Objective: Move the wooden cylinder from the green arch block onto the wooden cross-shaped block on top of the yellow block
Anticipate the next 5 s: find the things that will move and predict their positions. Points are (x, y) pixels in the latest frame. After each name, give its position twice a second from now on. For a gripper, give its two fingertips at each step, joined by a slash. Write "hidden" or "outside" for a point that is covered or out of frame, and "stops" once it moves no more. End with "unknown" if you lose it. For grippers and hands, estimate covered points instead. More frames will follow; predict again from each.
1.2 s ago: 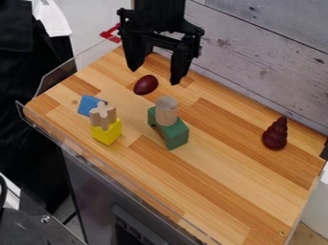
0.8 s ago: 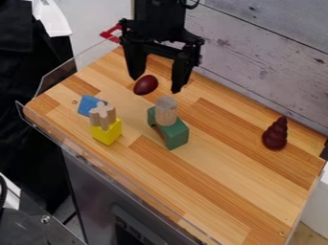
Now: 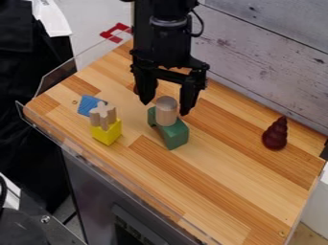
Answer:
wooden cylinder: (166, 111) (168, 112) (166, 101) (153, 76) (129, 72) (115, 77) (101, 82) (104, 93) (102, 101) stops
black robot gripper: (146, 104)/(183, 115) (150, 112)/(180, 120) (150, 105)/(175, 111) (136, 80)/(162, 86) (111, 75)/(138, 80) (97, 81)/(124, 86) (83, 87)/(110, 91) (85, 98)/(113, 101) (85, 106)/(111, 109) (86, 104)/(118, 108) (112, 90)/(147, 98)

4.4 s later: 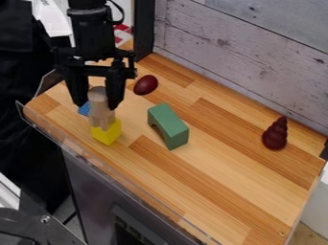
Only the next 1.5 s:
black robot gripper: (80, 106)/(112, 109) (107, 93)/(141, 100) (134, 80)/(170, 90) (155, 69)/(193, 82)

